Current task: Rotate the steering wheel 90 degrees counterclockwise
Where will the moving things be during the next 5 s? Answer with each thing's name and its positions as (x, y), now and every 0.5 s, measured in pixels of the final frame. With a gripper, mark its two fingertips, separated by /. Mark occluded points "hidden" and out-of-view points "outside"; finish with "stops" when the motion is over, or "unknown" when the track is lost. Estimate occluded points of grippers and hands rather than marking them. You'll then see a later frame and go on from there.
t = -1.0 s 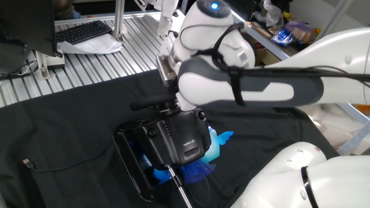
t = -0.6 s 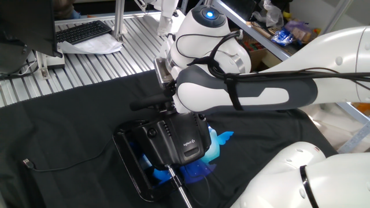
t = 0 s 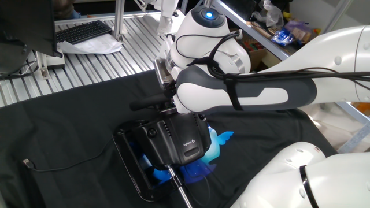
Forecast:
gripper: (169, 108)/(162, 85) (169, 108)/(162, 85) (169, 108)/(162, 85) (169, 100)/(166, 92) (172, 97)/(167, 90) (175, 94)/(169, 88) (176, 93)/(170, 87) (177, 91)/(171, 86) (178, 90)/(172, 85) stops

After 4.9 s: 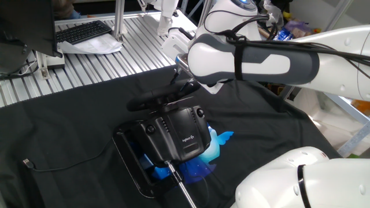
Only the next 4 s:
gripper: (180, 89)/(174, 83) (181, 90)/(174, 84) (181, 90)/(175, 85) (181, 90)/(175, 85) (189, 96)/(168, 80) (190, 94)/(167, 80) (191, 90)/(166, 80) (192, 84)/(166, 78) (191, 76)/(165, 74)

